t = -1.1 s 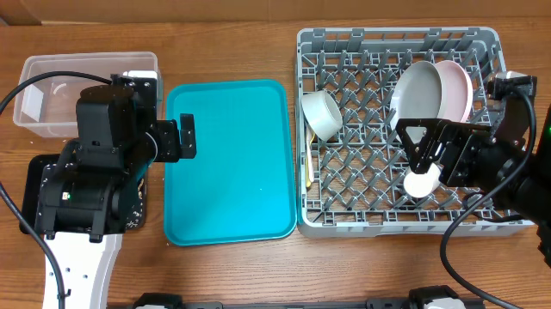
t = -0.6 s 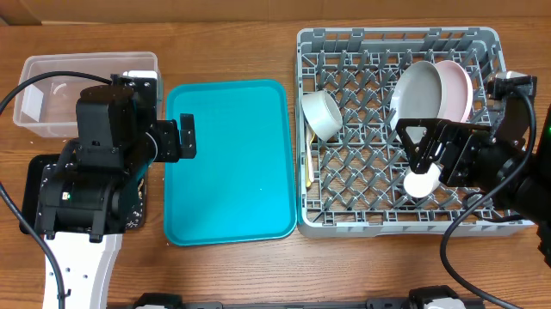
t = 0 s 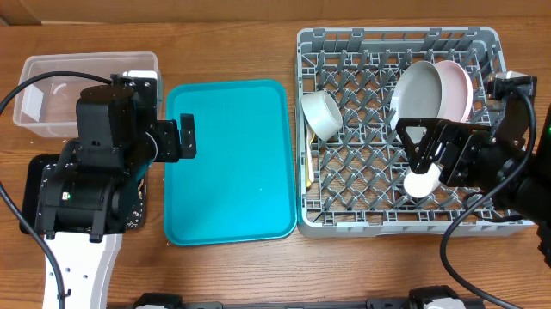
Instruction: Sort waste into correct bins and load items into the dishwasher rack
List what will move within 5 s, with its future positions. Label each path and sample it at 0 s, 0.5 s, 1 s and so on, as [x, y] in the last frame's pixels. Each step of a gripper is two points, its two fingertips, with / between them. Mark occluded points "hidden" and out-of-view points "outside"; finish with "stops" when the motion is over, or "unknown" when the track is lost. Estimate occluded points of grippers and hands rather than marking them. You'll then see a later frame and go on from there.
robot's left gripper: [136, 118]/[190, 120] [136, 118]/[190, 120] [136, 118]/[190, 120] [136, 119]/[190, 120] [136, 119]/[190, 120] [136, 119]/[190, 120] [136, 119]/[190, 120] [110, 131]/[171, 132] [121, 178]/[176, 176] [141, 181]/[189, 180] [142, 182]/[189, 181]
robot's right gripper: [398, 126]/[449, 130] [402, 134]/[456, 139] [406, 127]/[469, 107] [378, 189]/[427, 170] [362, 191]/[406, 170] stops

